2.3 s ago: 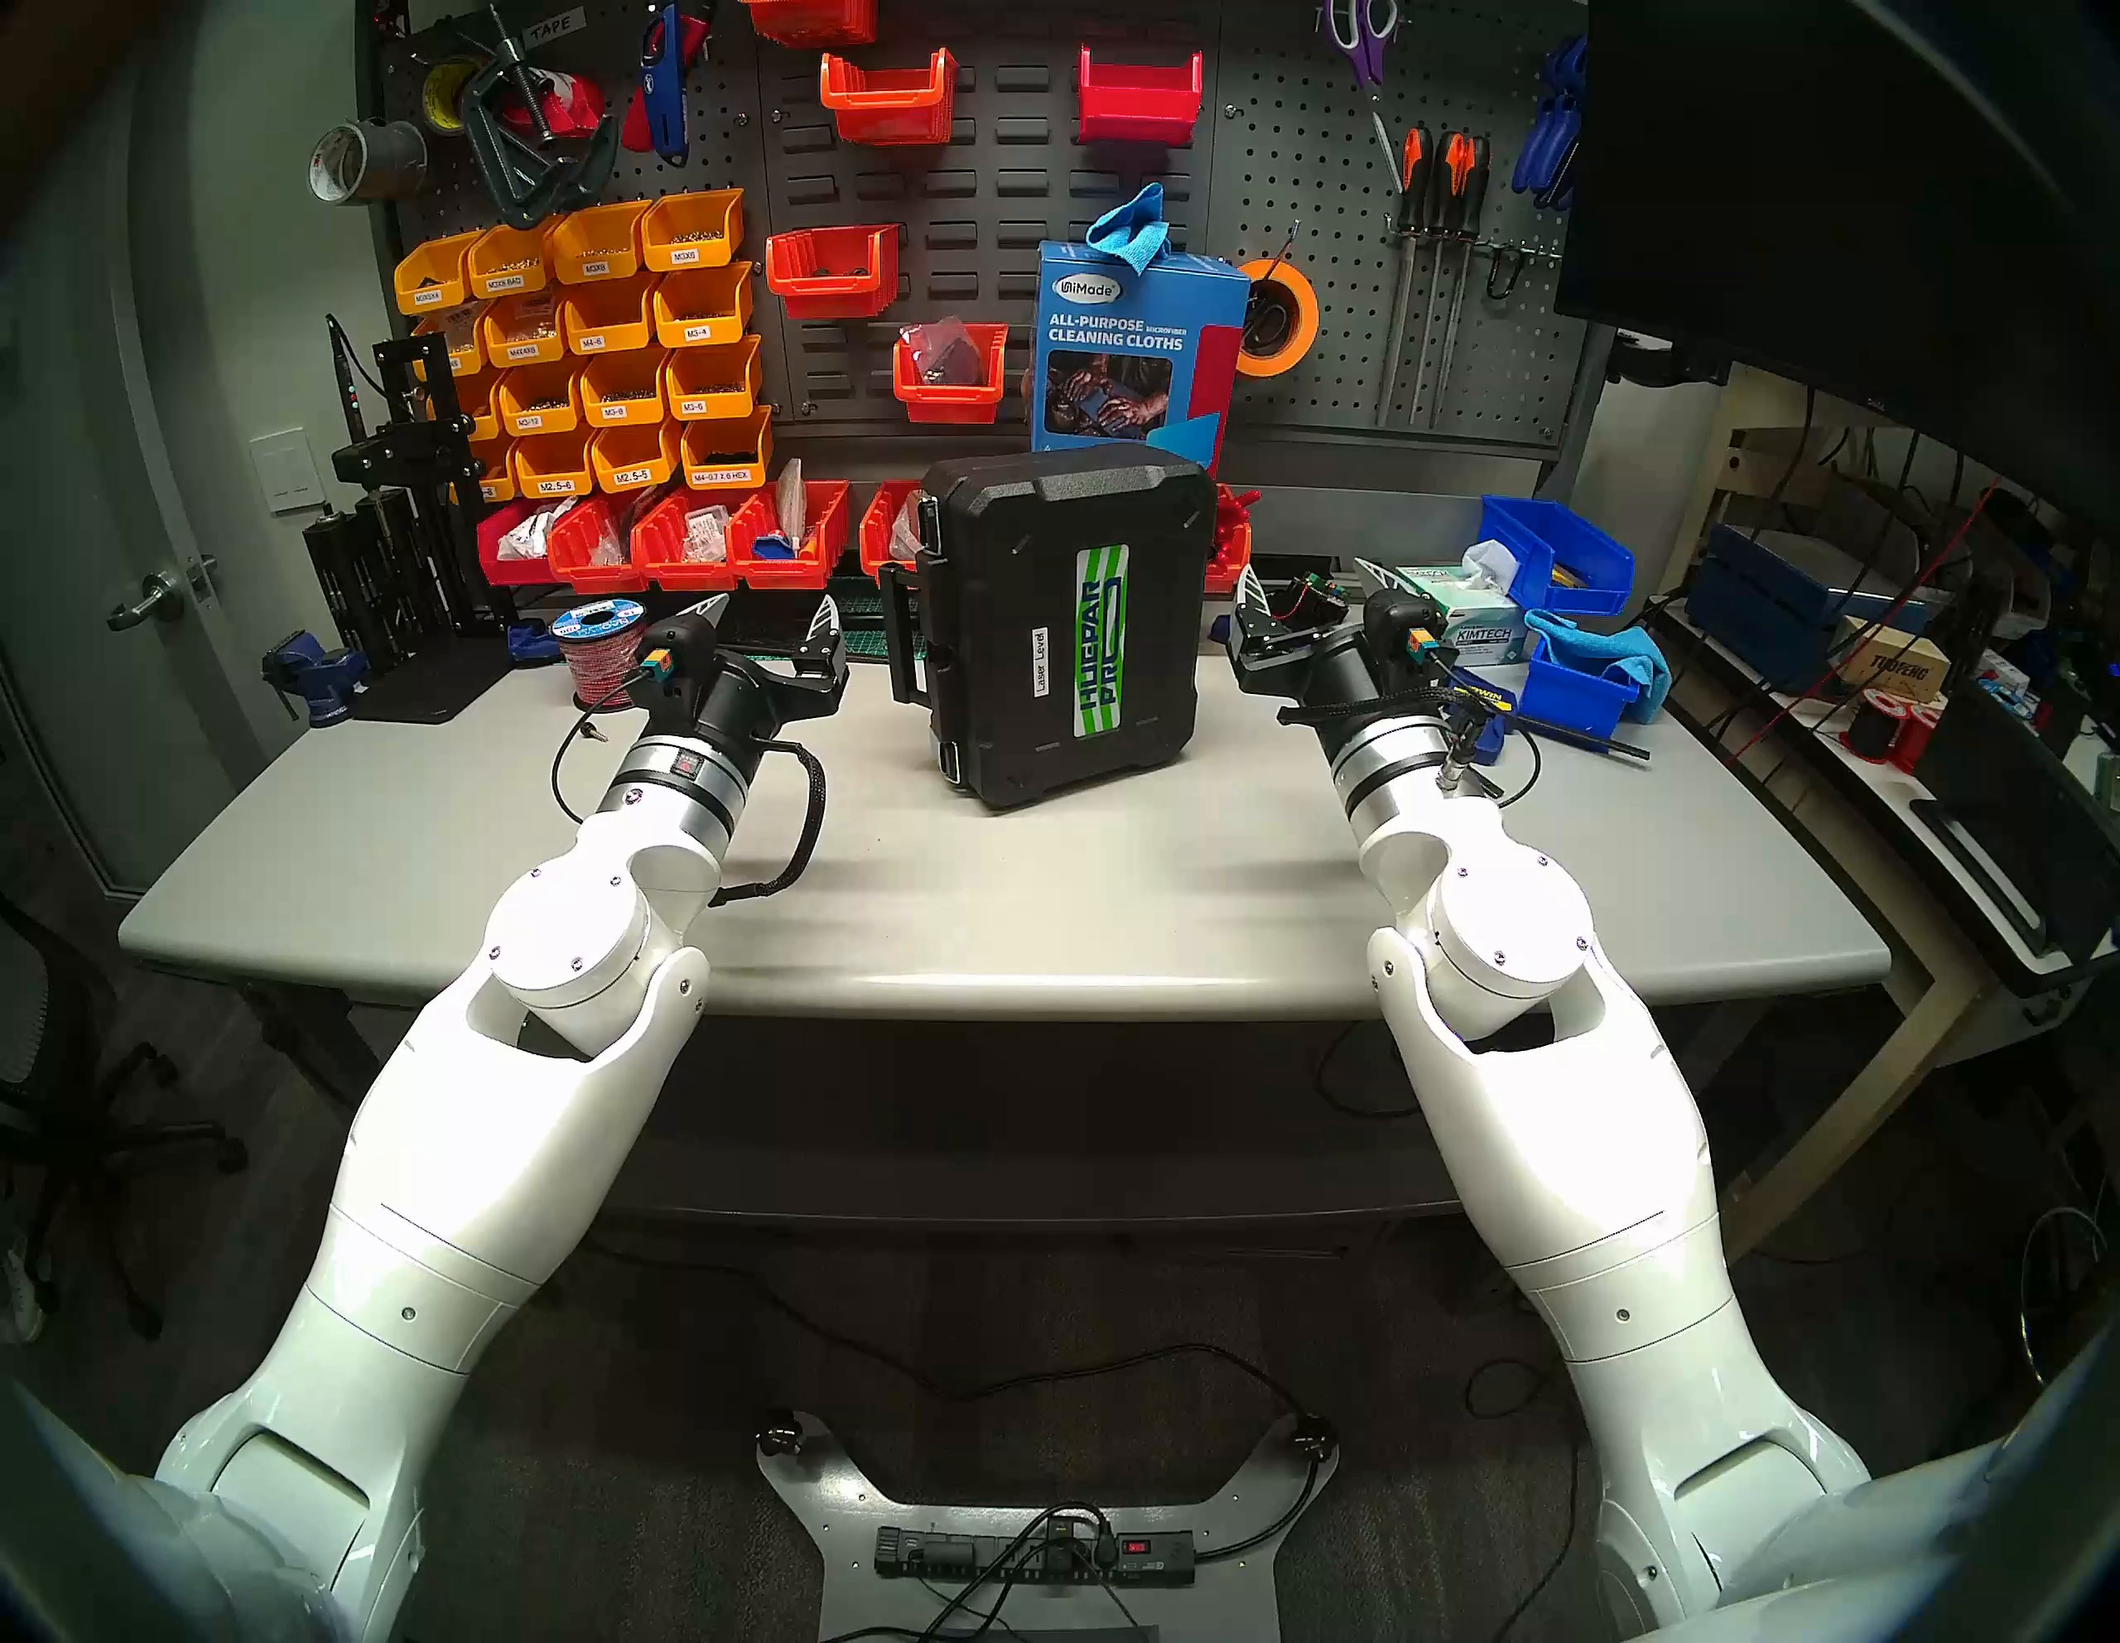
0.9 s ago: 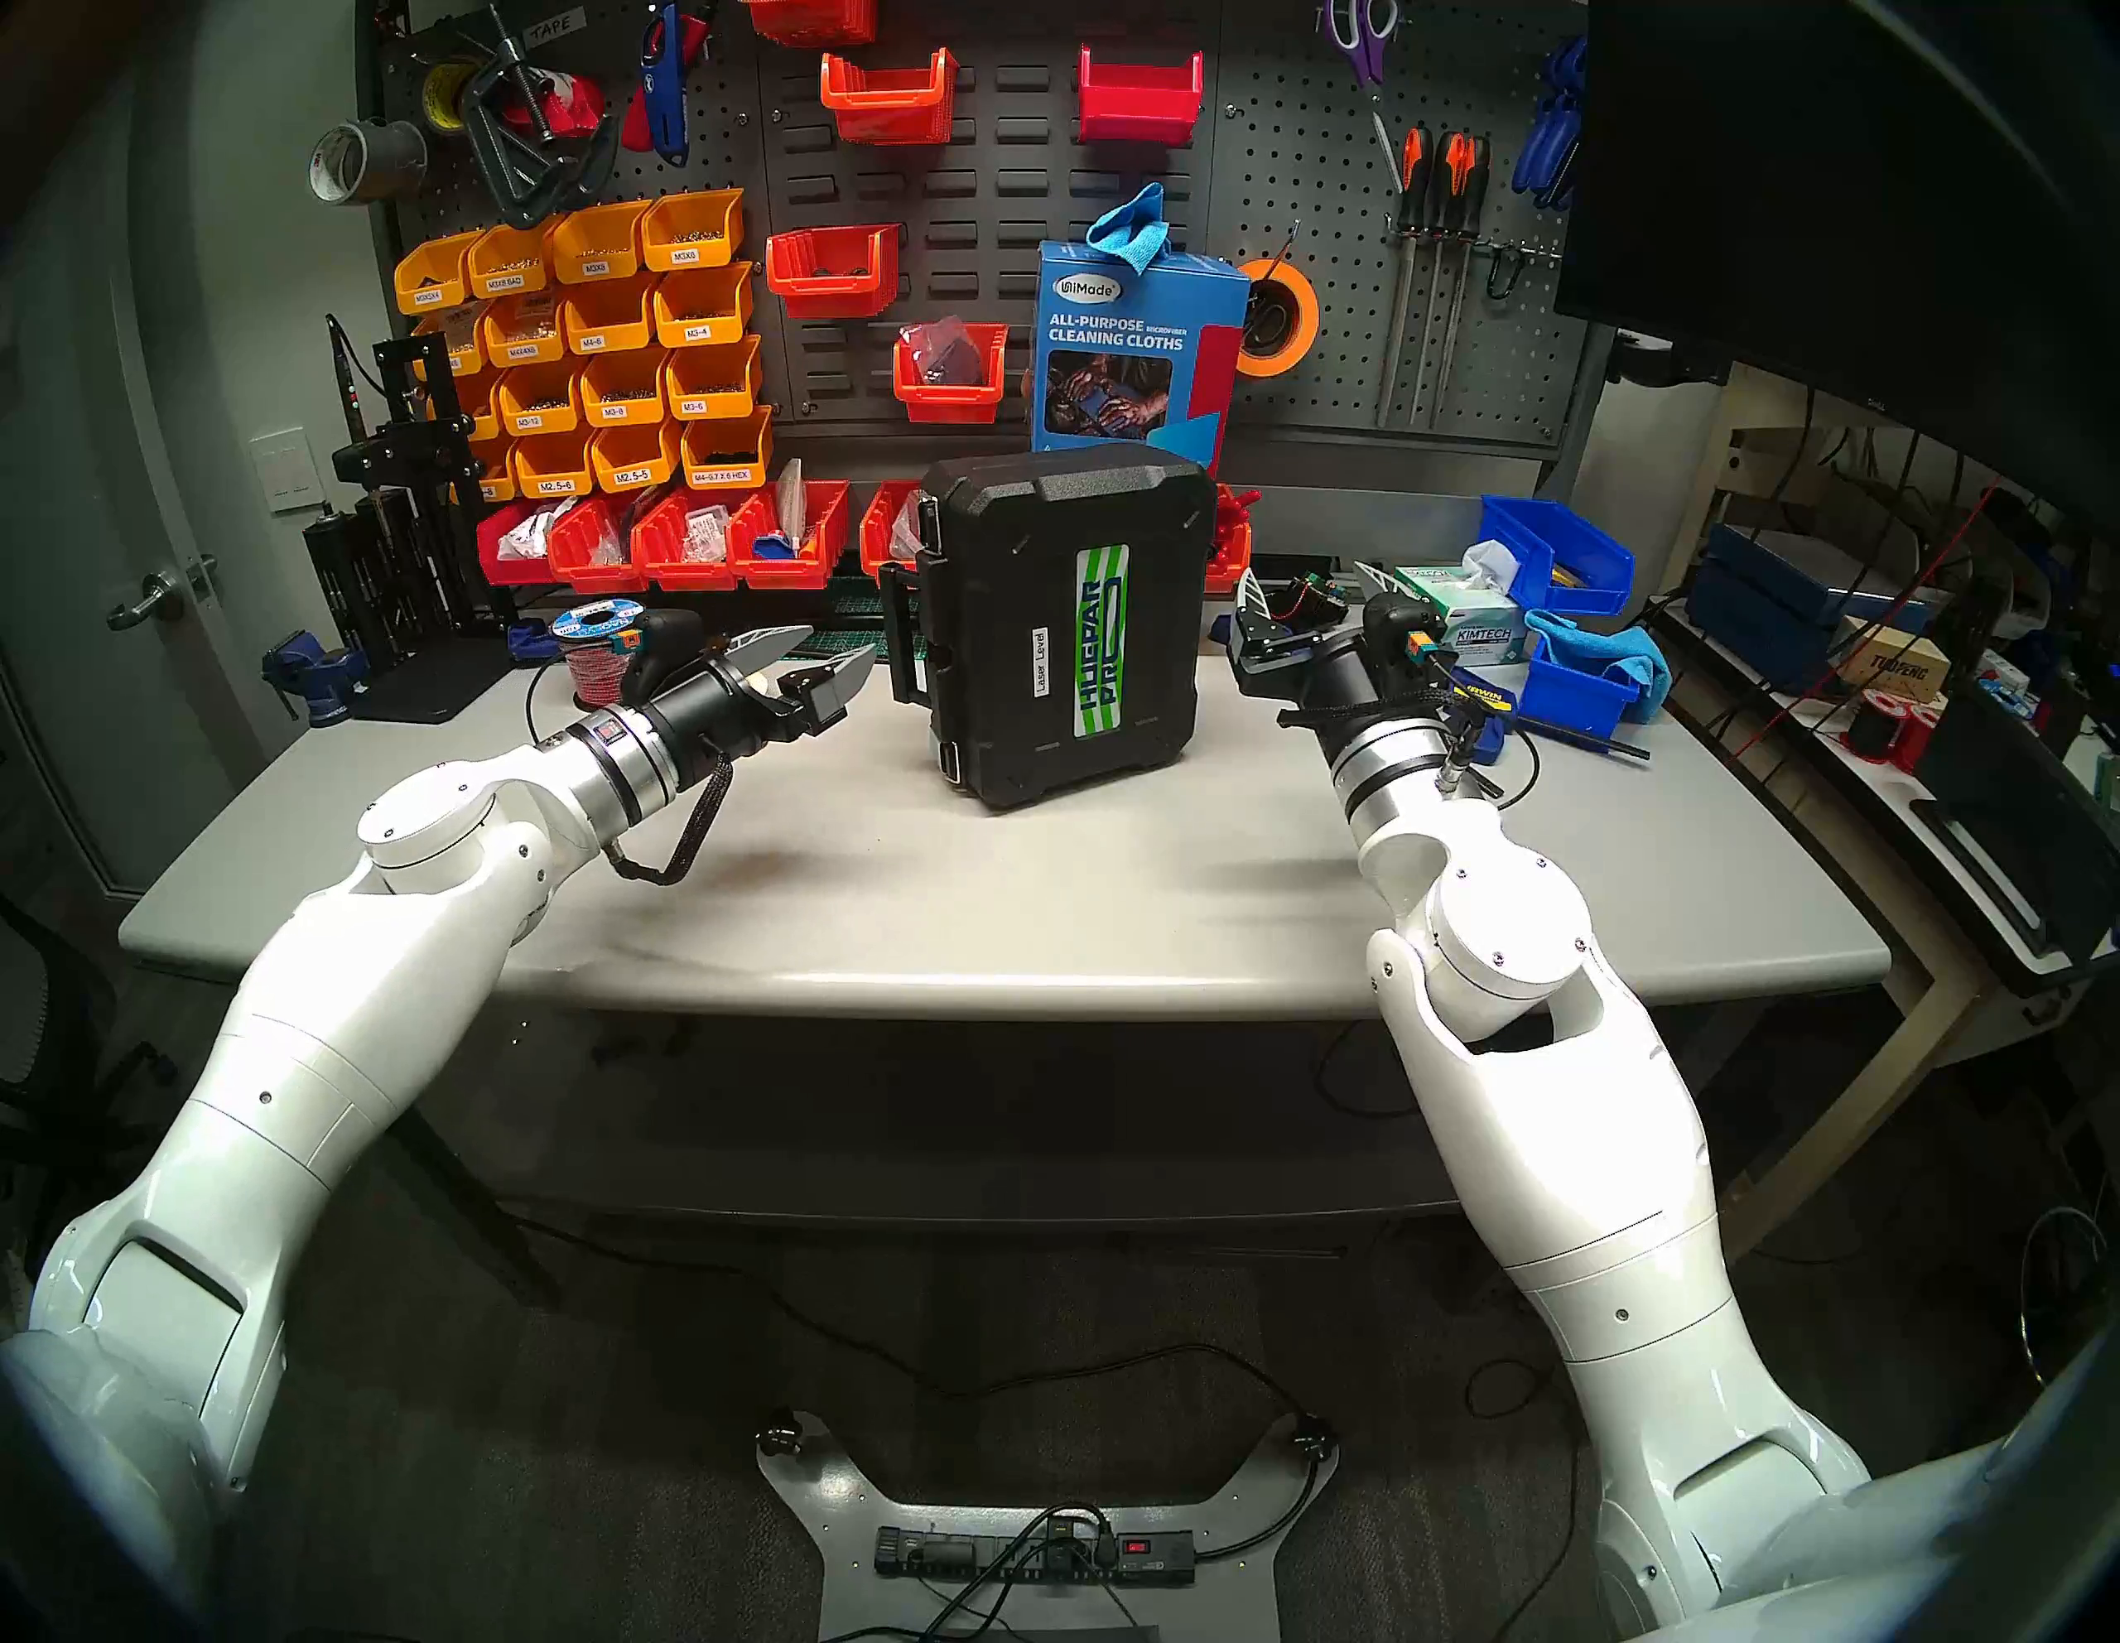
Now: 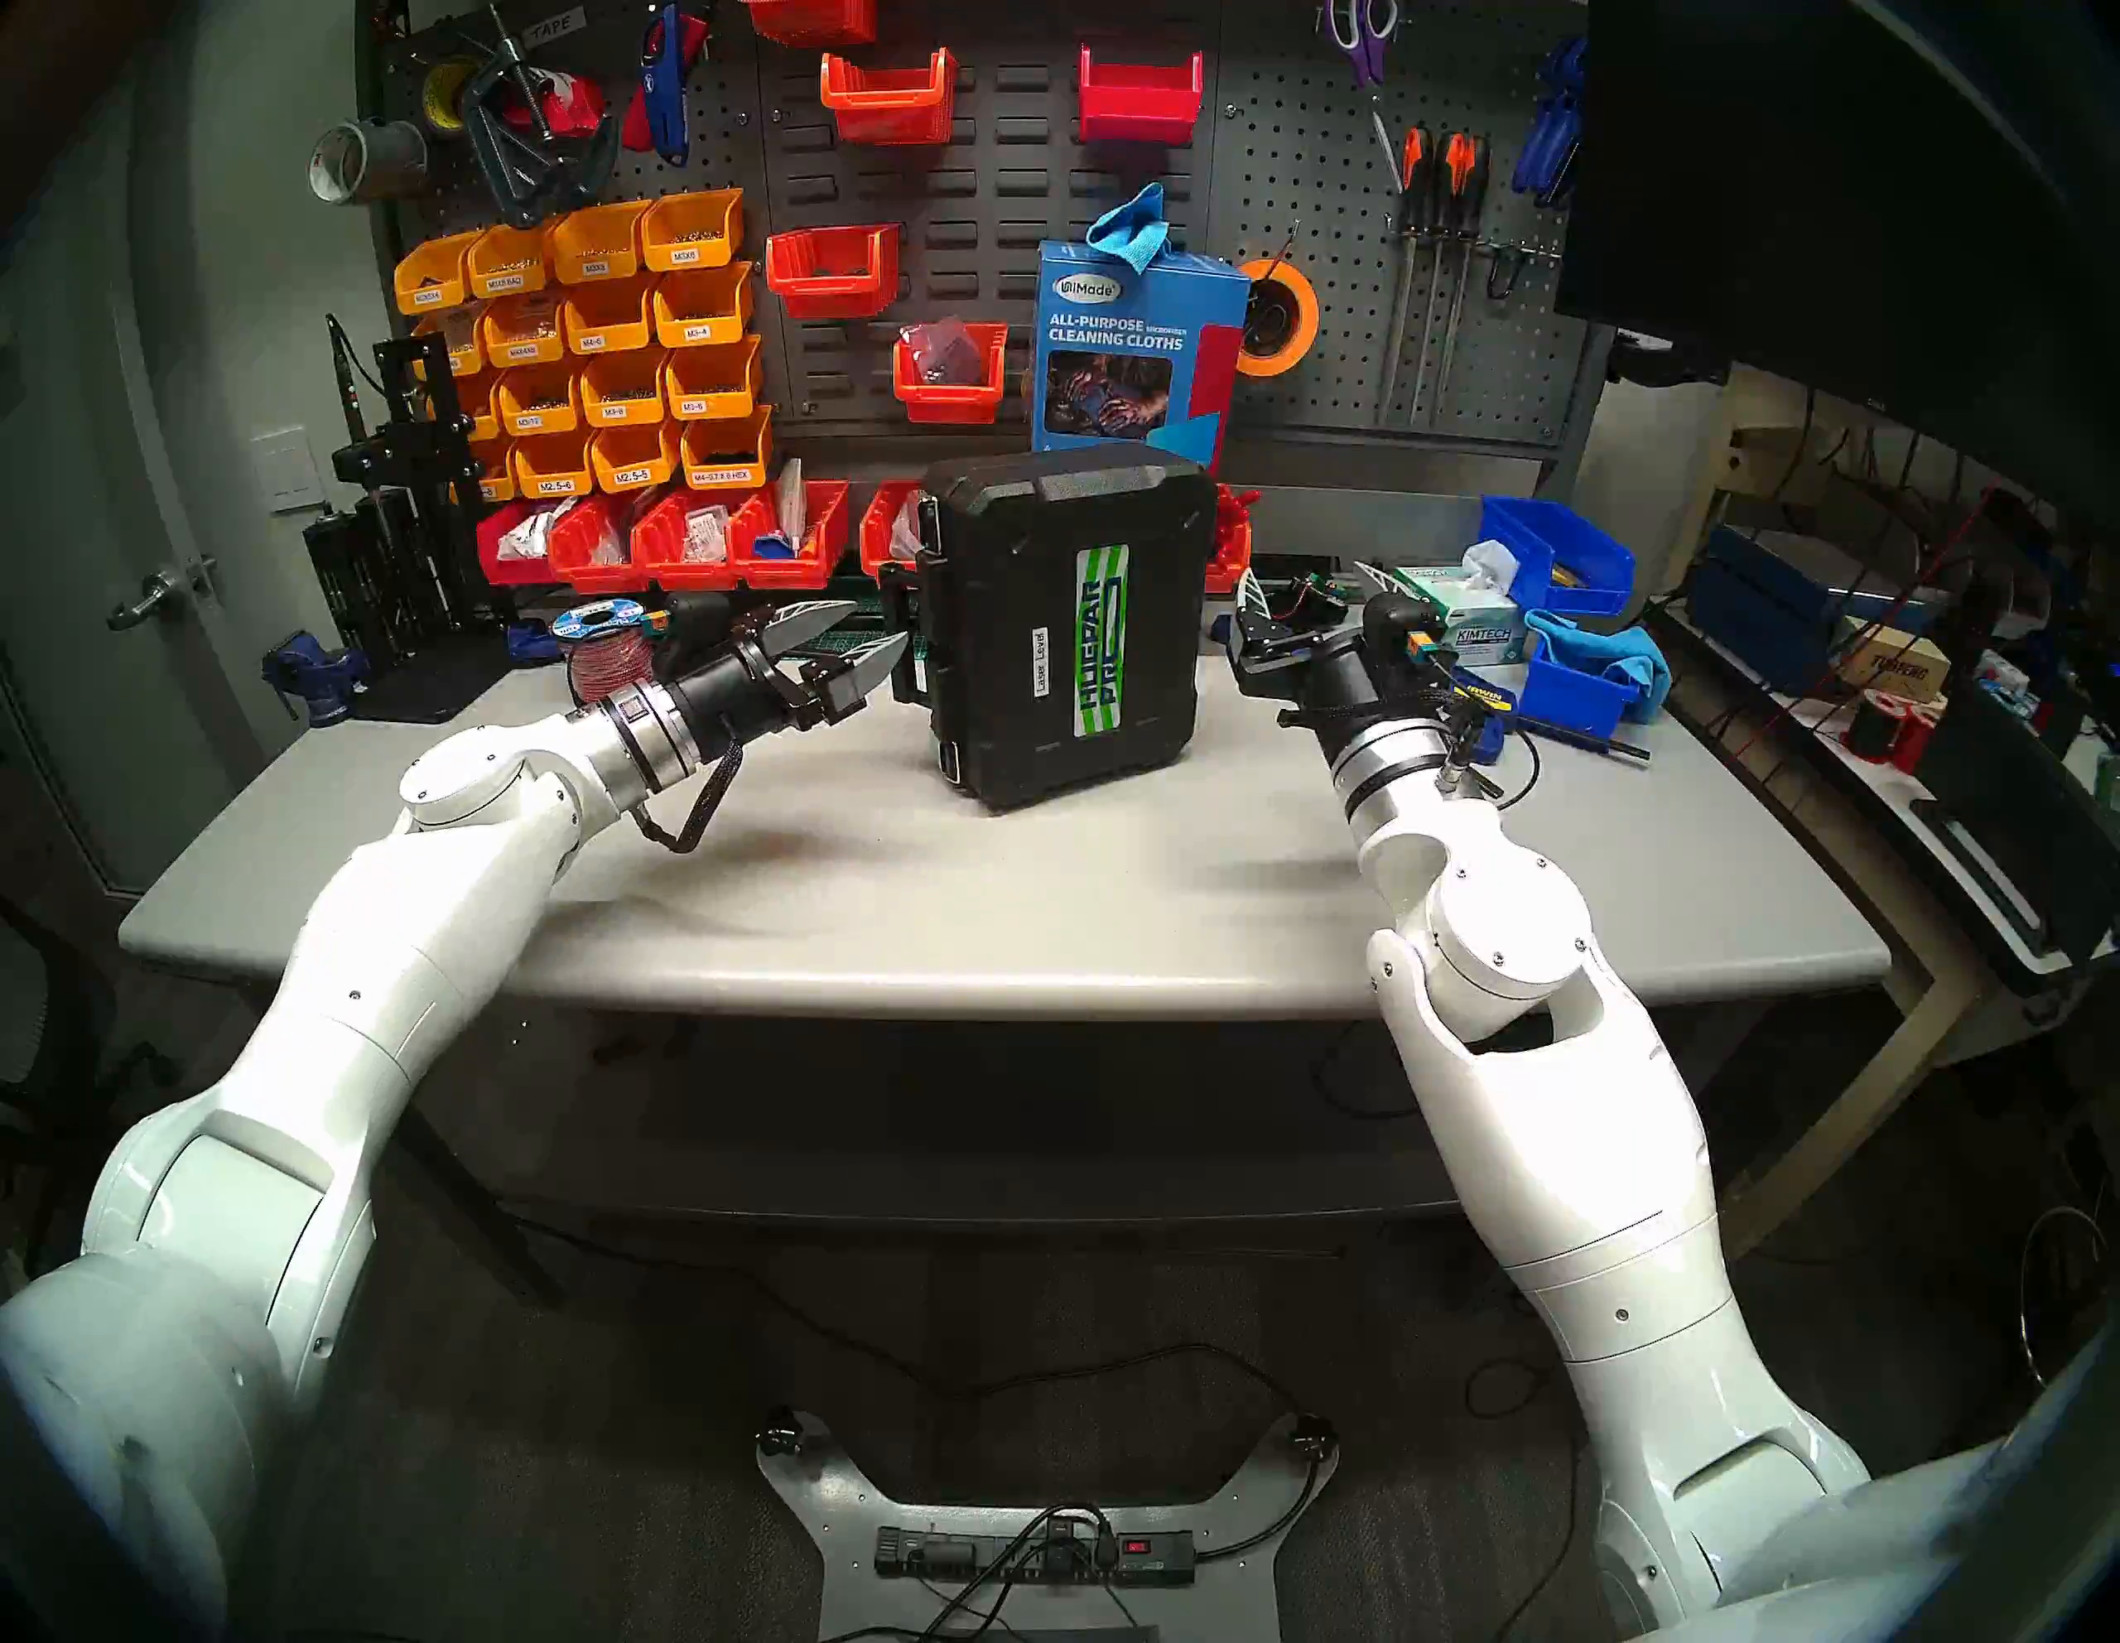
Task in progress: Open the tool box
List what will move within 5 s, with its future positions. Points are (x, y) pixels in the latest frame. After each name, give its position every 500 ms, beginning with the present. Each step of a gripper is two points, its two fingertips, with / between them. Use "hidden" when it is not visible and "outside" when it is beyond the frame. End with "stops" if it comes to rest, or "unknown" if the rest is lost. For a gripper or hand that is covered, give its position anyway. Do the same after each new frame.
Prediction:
black tool box with green label: (1063, 629) (1063, 629) (1063, 629) (1066, 629) (1071, 631) (1077, 628) (1088, 603) (1095, 594) (1096, 603) (1096, 613) (1101, 650)
robot's left gripper: (810, 616)/(858, 649) (836, 634)/(883, 677) (831, 621)/(879, 662) (848, 609)/(891, 643) (872, 629)/(879, 635) (880, 619)/(883, 622) (880, 548)/(884, 553) (909, 526)/(913, 533) (960, 580)/(963, 589) (994, 685)/(995, 695) (997, 860)/(995, 870)

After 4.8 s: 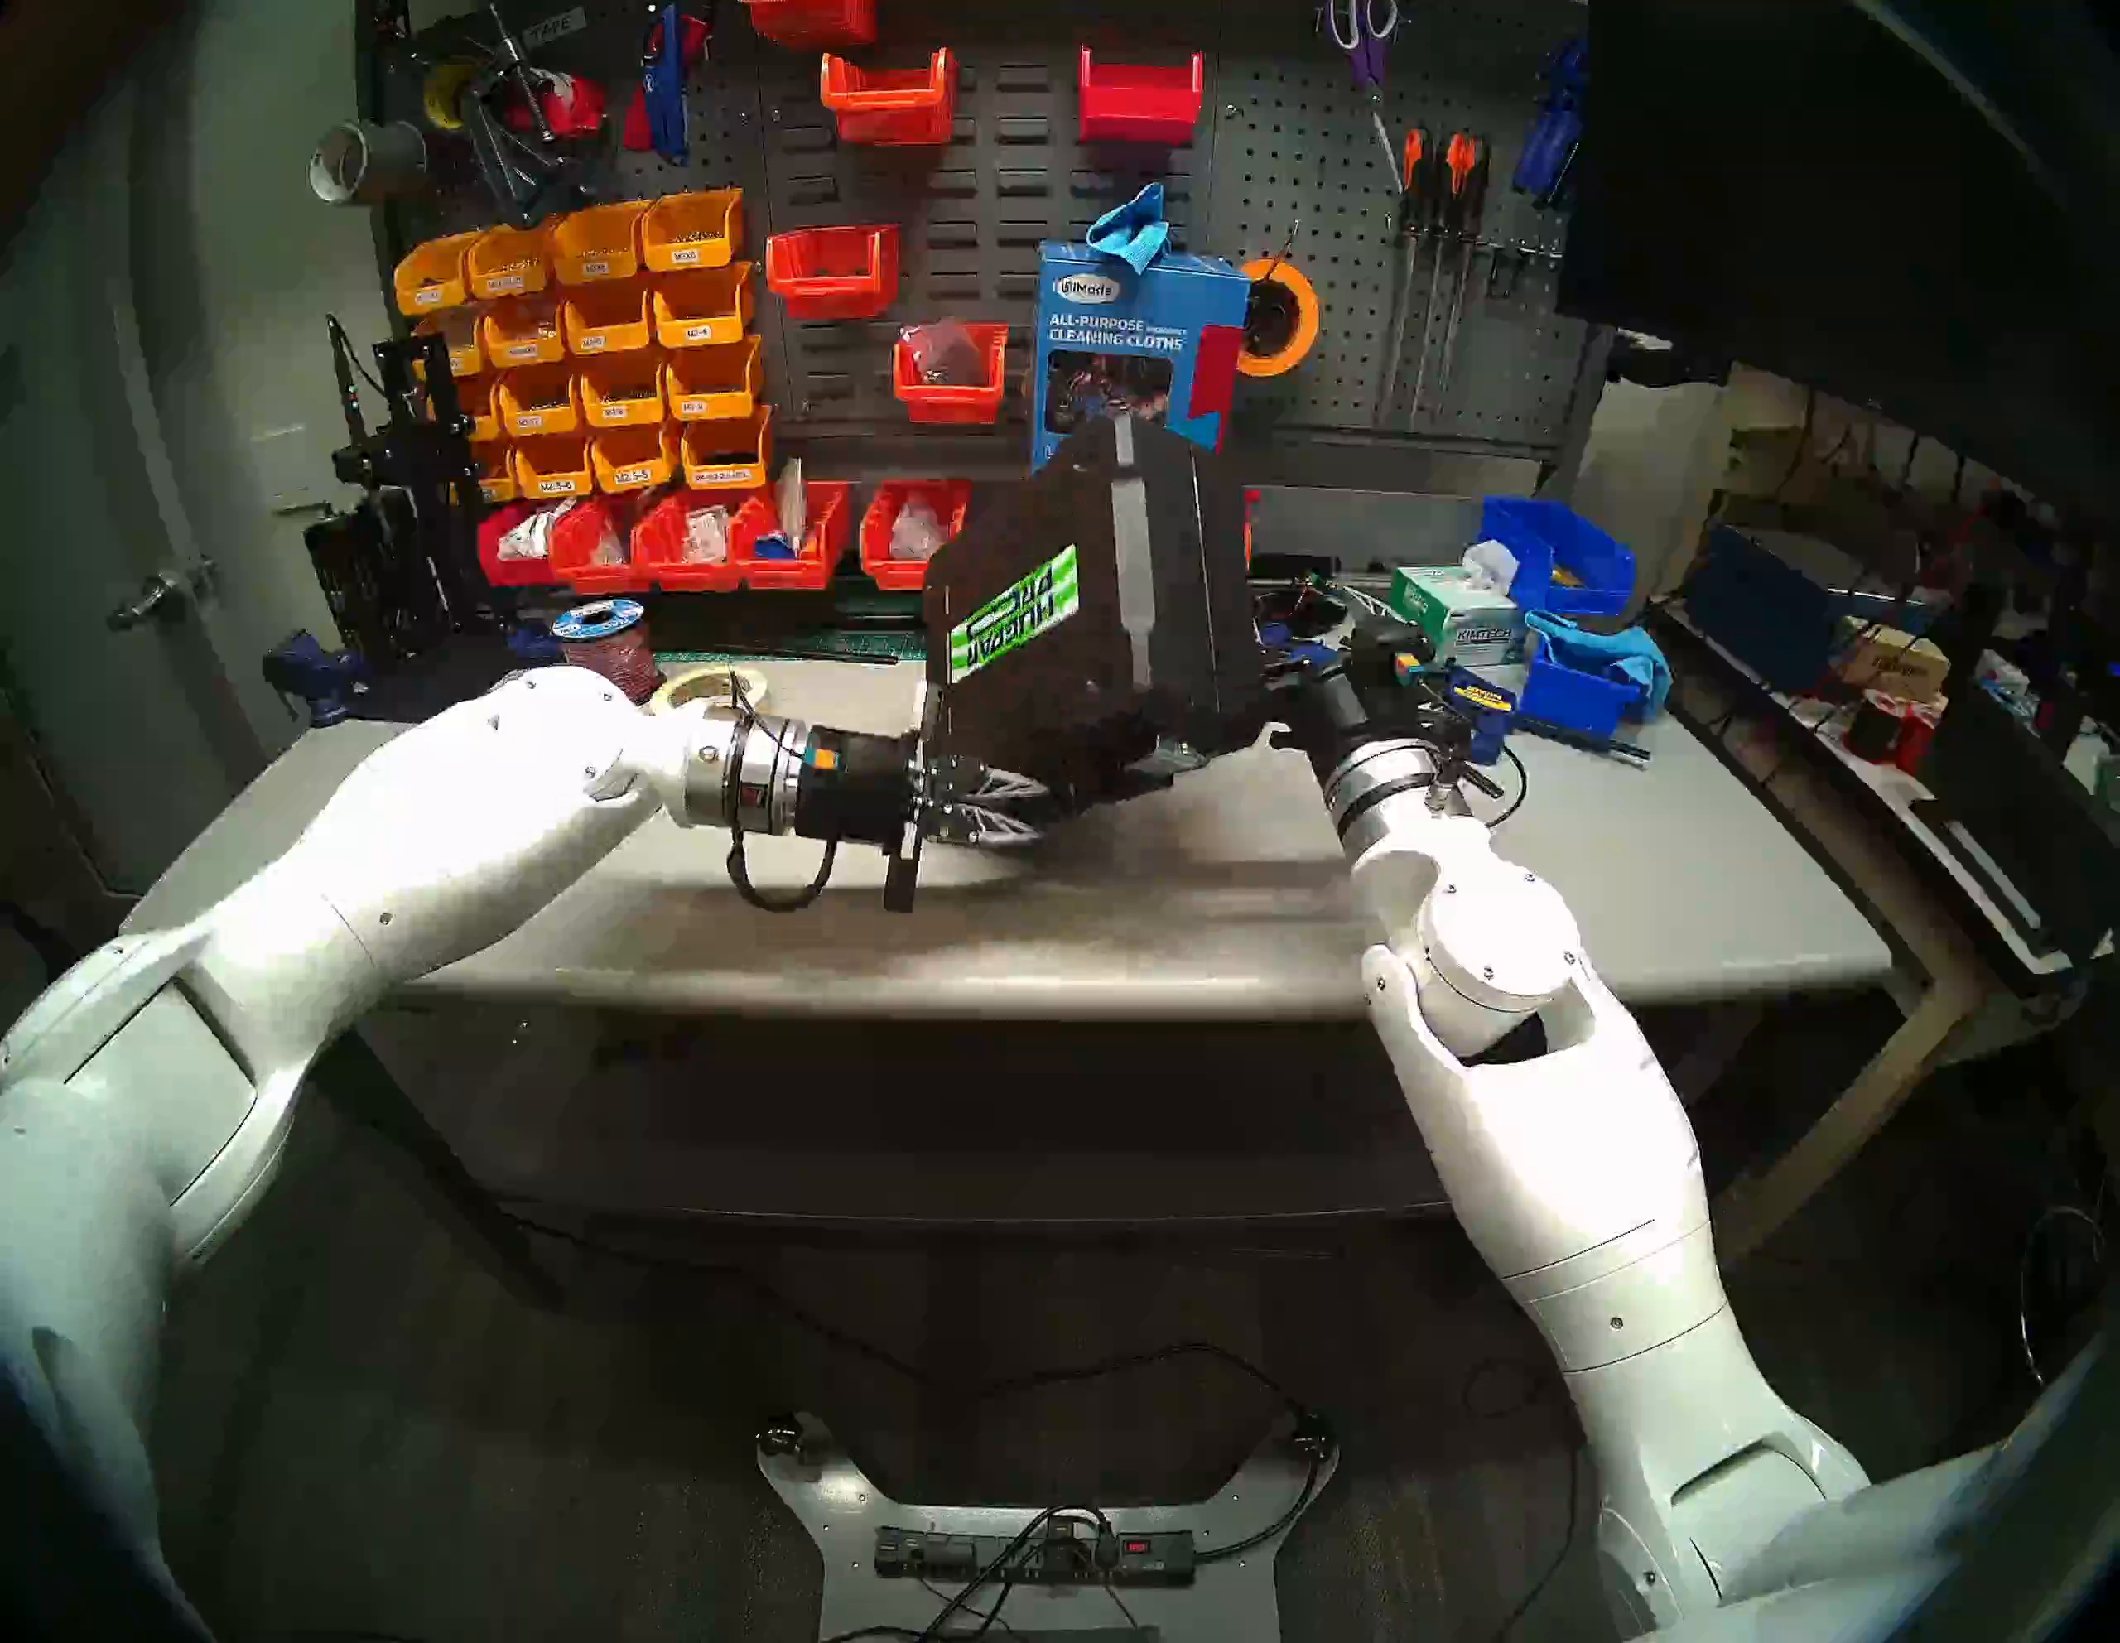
black tool box with green label: (1096, 619) (1107, 697) (1107, 704) (1124, 738) (1142, 762) (1151, 773) (1161, 752) (1168, 724) stops
robot's left gripper: (1004, 792)/(1003, 802) (993, 869)/(990, 877) (980, 852)/(978, 861) (980, 838)/(978, 847) (994, 822)/(992, 830) (1076, 810)/(1075, 818) (1163, 827)/(1163, 831) (1182, 803)/(1183, 807) (1178, 723)/(1179, 727) (1059, 532)/(1111, 605) (940, 551)/(998, 605)
robot's right gripper: (1363, 627)/(1260, 633) (1368, 614)/(1265, 620) (1379, 610)/(1275, 616) (1536, 586)/(1426, 584) (1558, 600)/(1447, 597) (1545, 606)/(1435, 604) (1576, 606)/(1462, 603) (1600, 615)/(1484, 611) (1583, 612)/(1470, 609) (1462, 607)/(1358, 613) (1420, 564)/(1317, 575)

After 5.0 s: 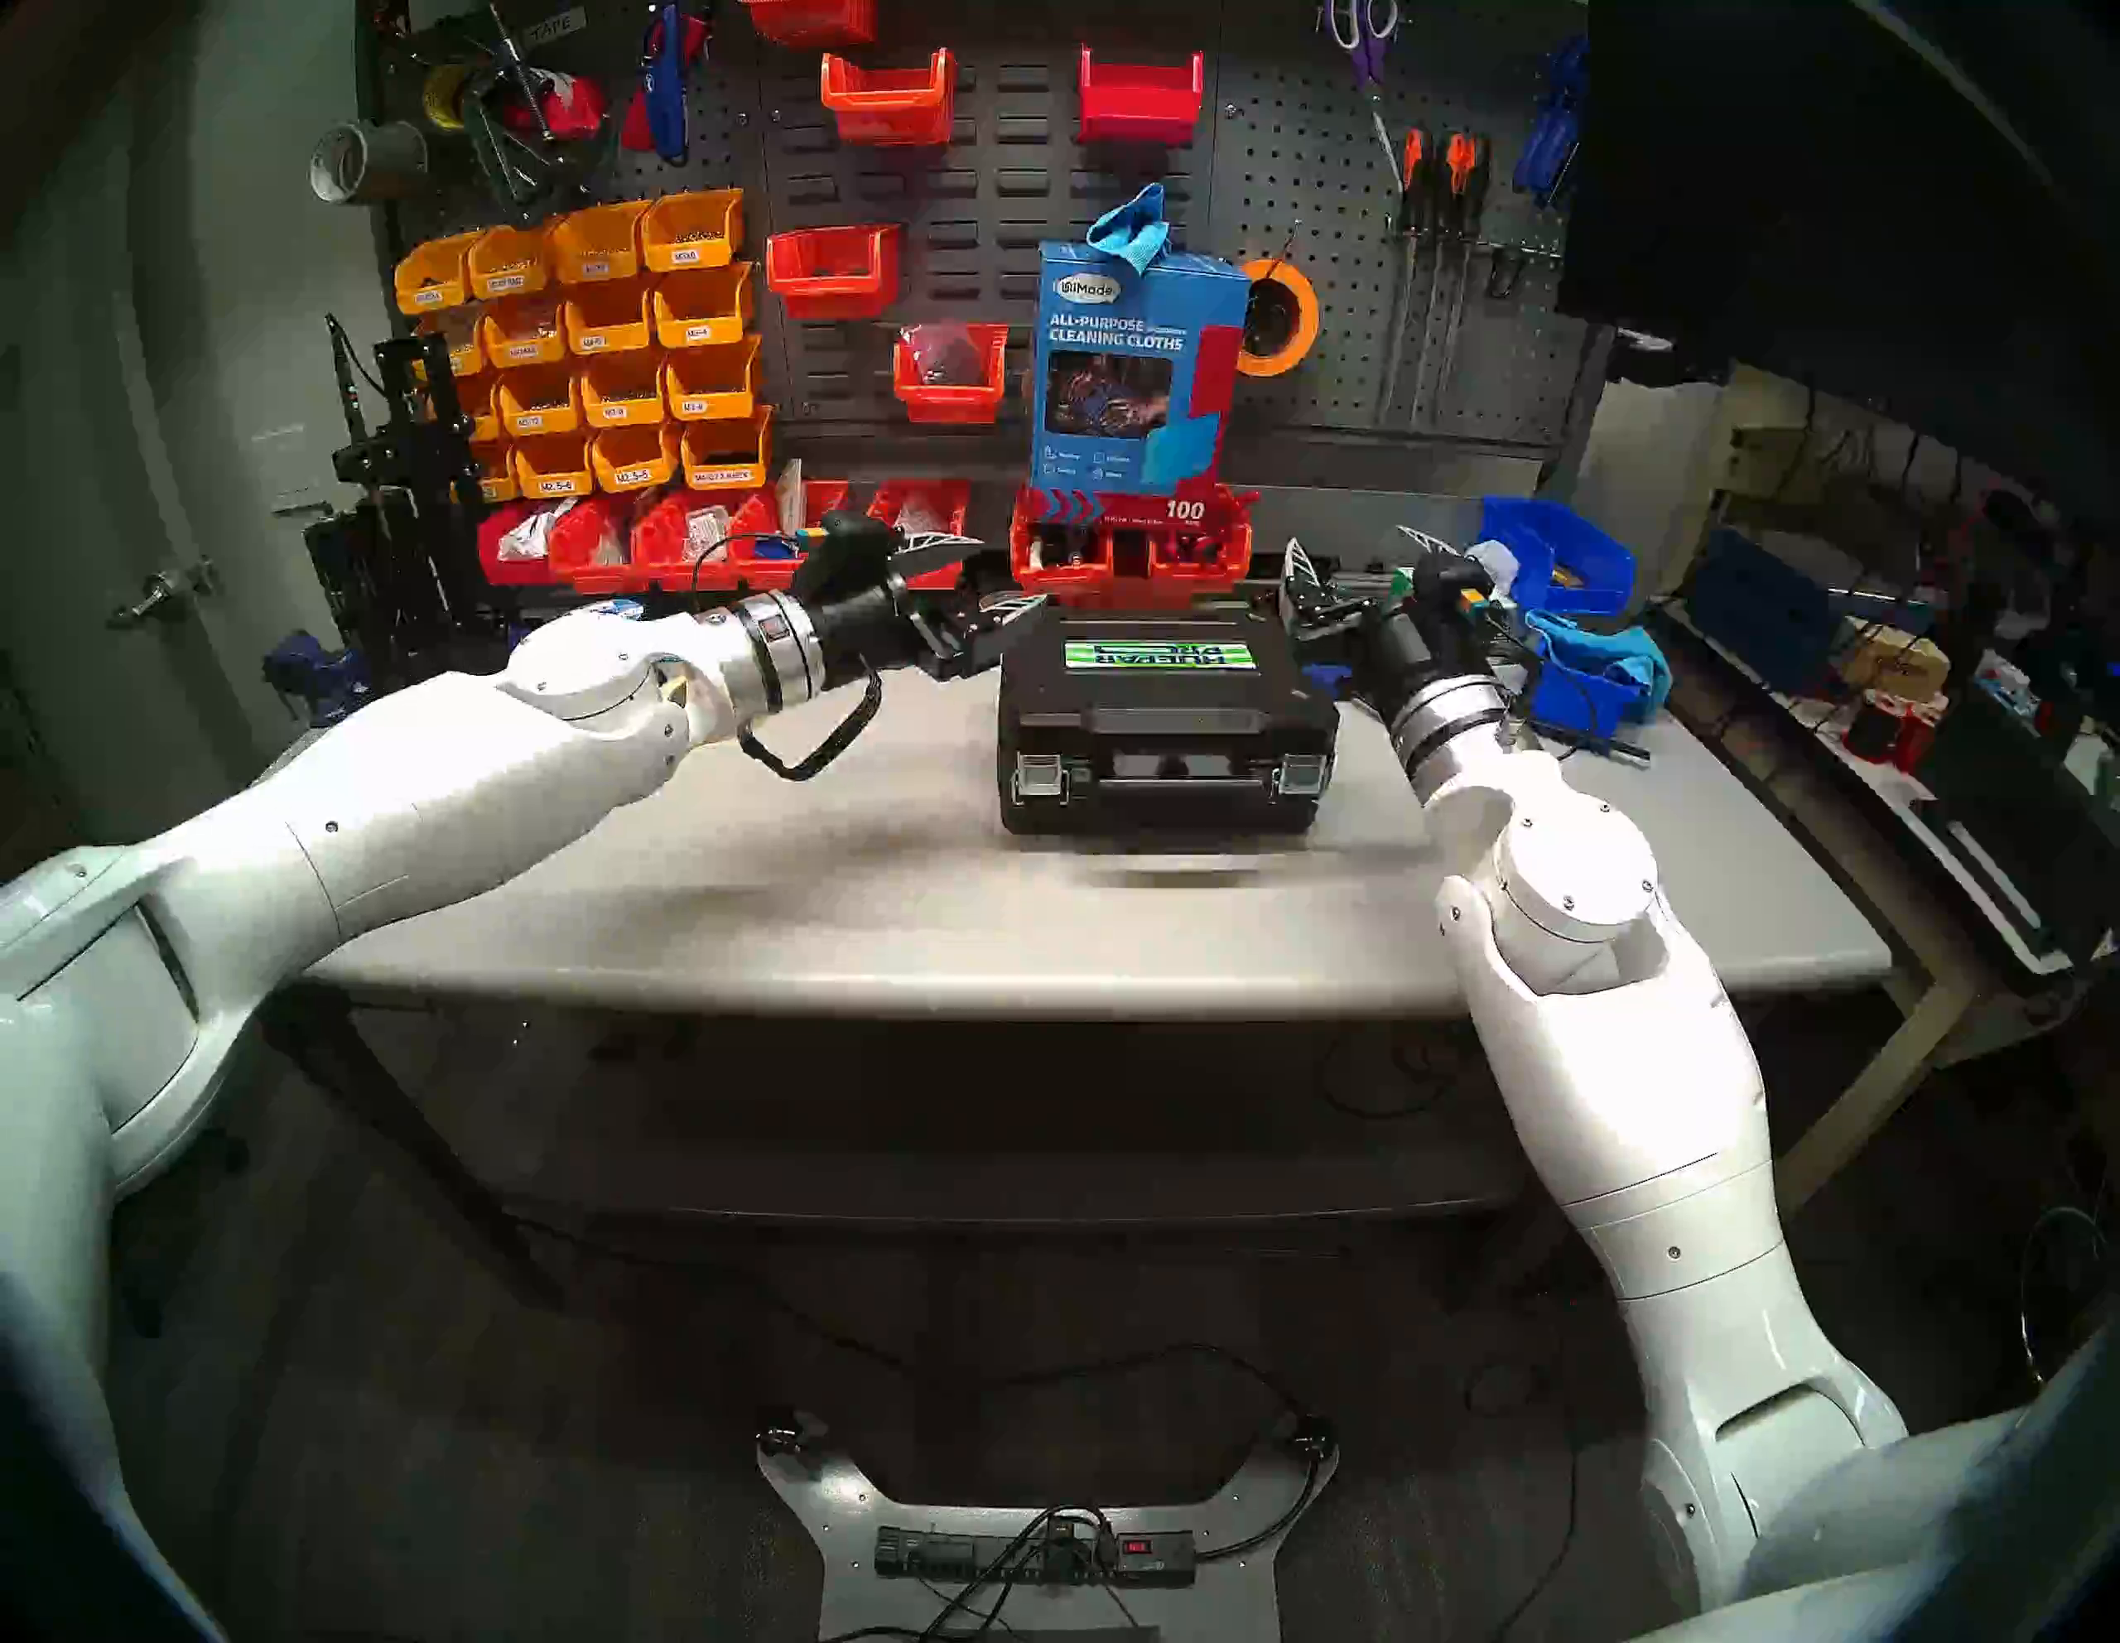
robot's left gripper: (940, 551)/(998, 605) (976, 598)/(1028, 654) (985, 582)/(1035, 639) (958, 497)/(1013, 552) (944, 466)/(1009, 513) (958, 472)/(1026, 519) (942, 459)/(1012, 506) (928, 445)/(998, 493) (928, 448)/(996, 494) (937, 442)/(1007, 489) (907, 437)/(977, 481)
robot's right gripper: (1420, 564)/(1317, 575) (1416, 546)/(1314, 561) (1369, 569)/(1273, 589) (1362, 599)/(1277, 625) (1349, 615)/(1281, 652) (1347, 628)/(1295, 677) (1331, 670)/(1282, 724) (1317, 673)/(1267, 725) (1329, 641)/(1278, 691) (1327, 607)/(1279, 661) (1311, 625)/(1265, 681)

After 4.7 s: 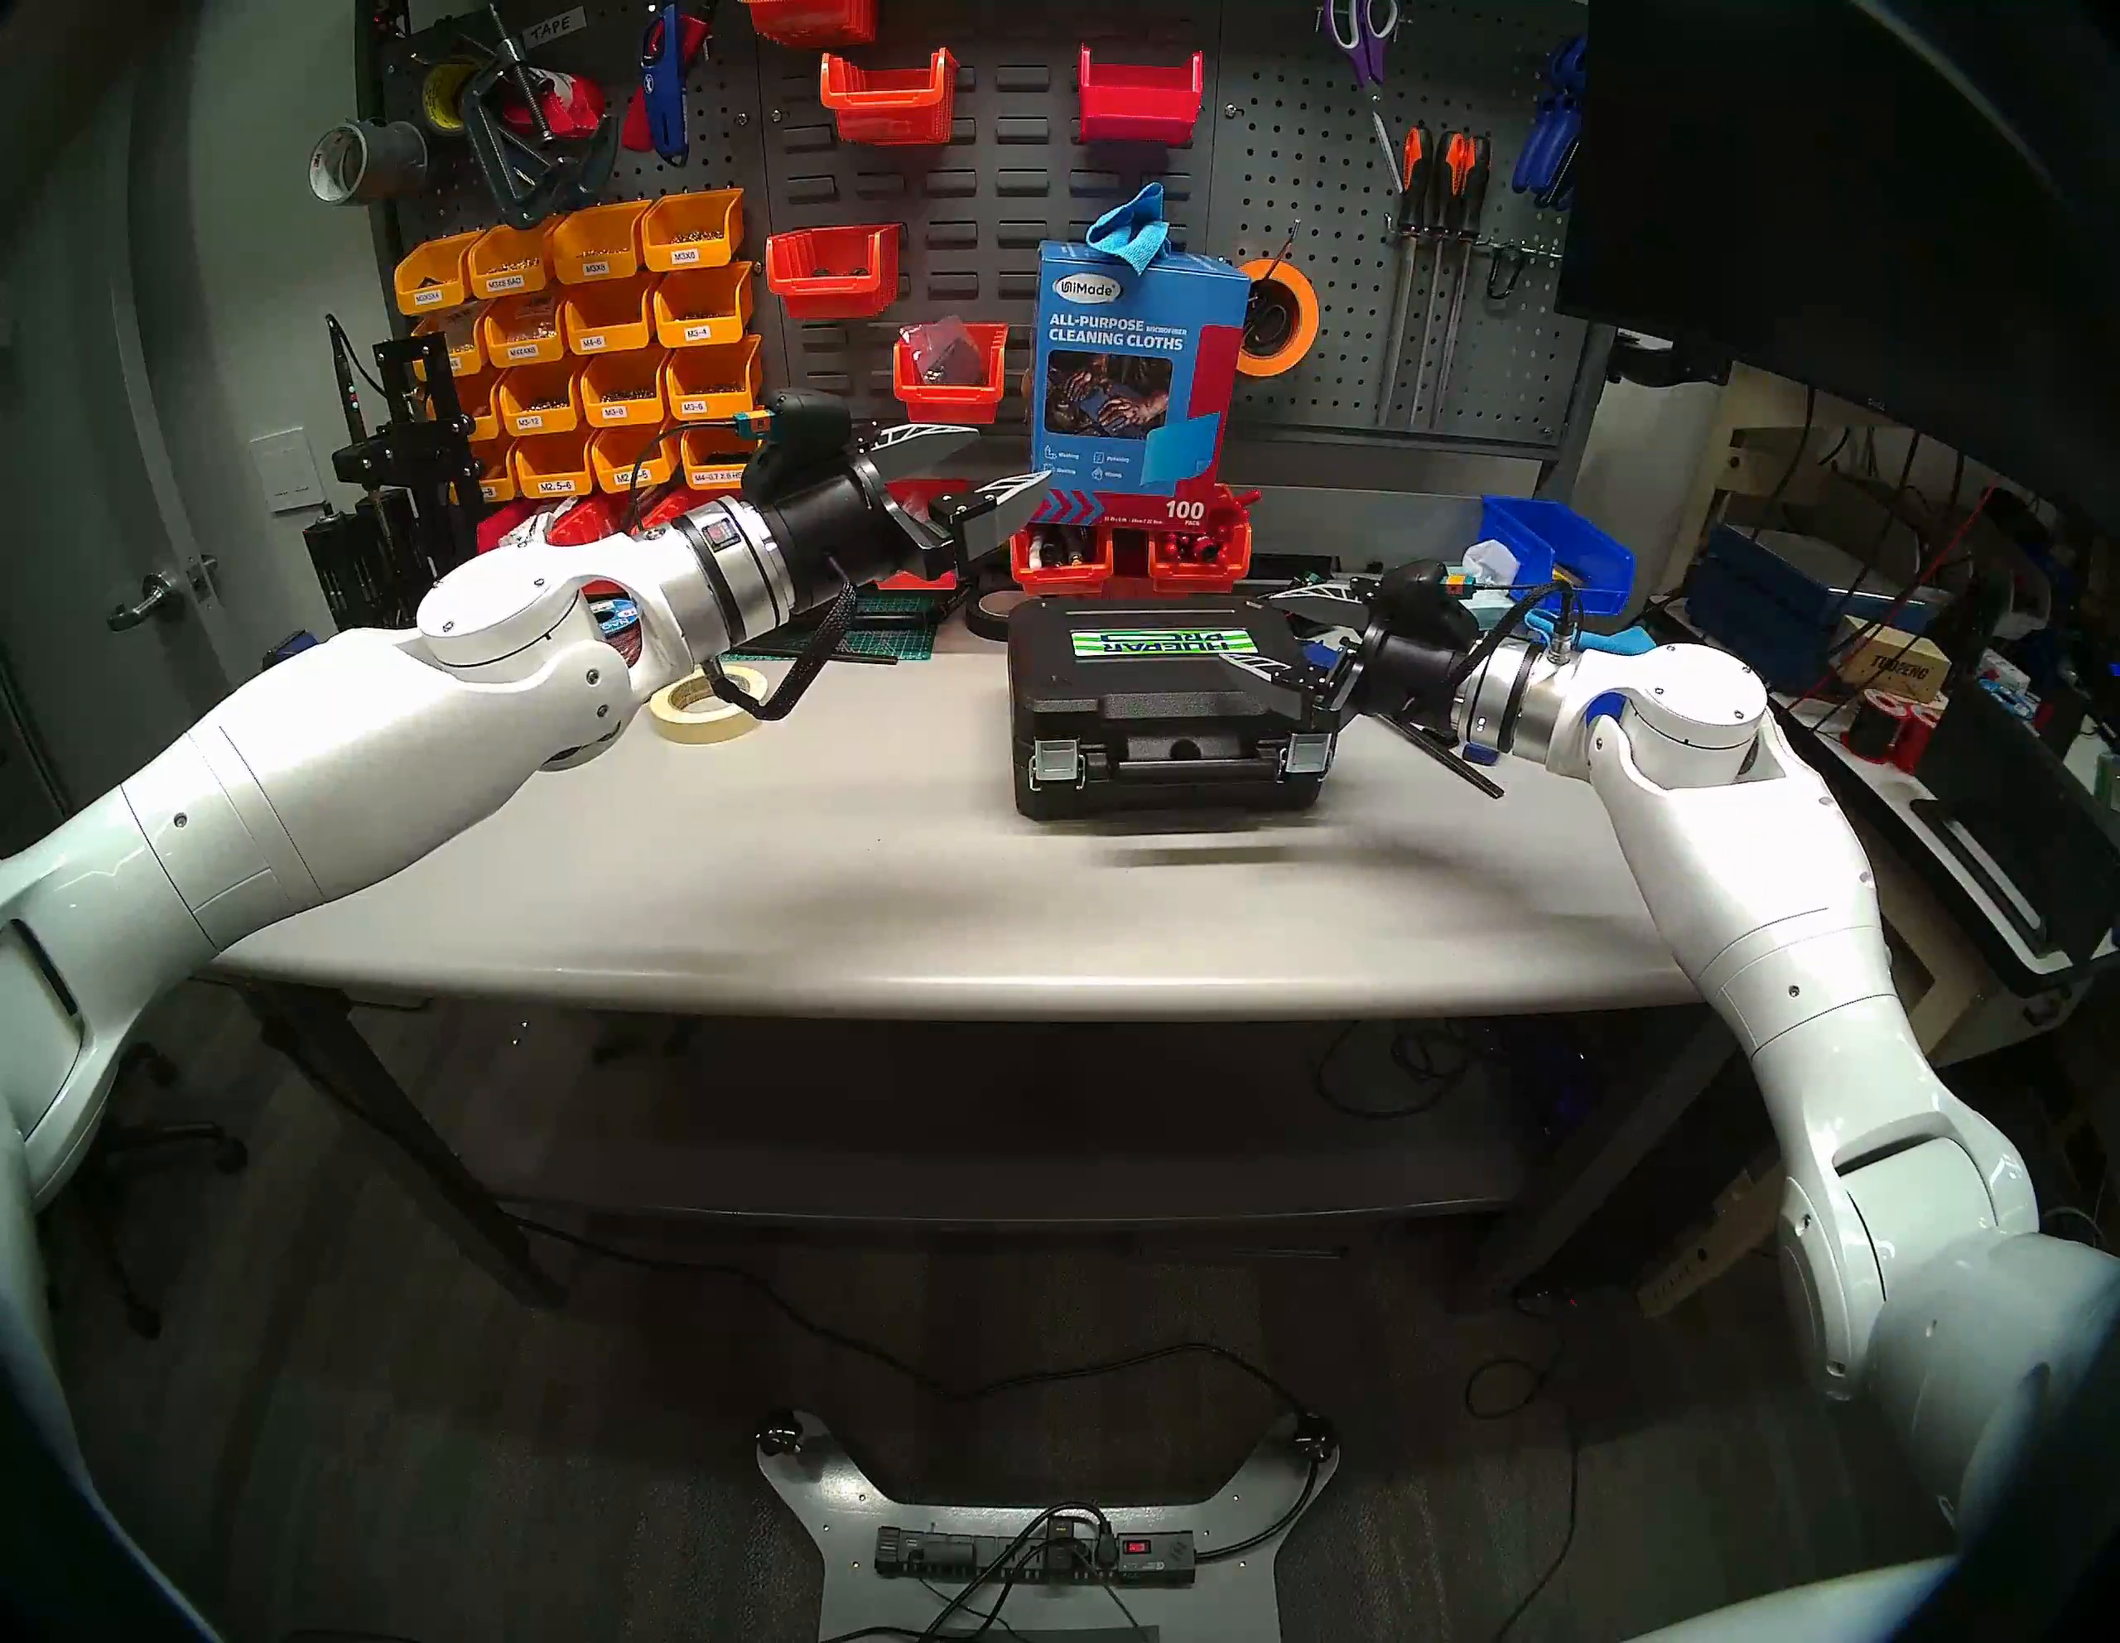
robot's left gripper: (927, 441)/(997, 486) (893, 434)/(963, 478) (873, 428)/(942, 472) (870, 425)/(939, 472) (875, 429)/(938, 484) (913, 495)/(950, 588) (1003, 645)/(1016, 750) (1013, 697)/(1020, 802) (1025, 714)/(1028, 819) (1042, 726)/(1042, 833) (1017, 713)/(1018, 818)

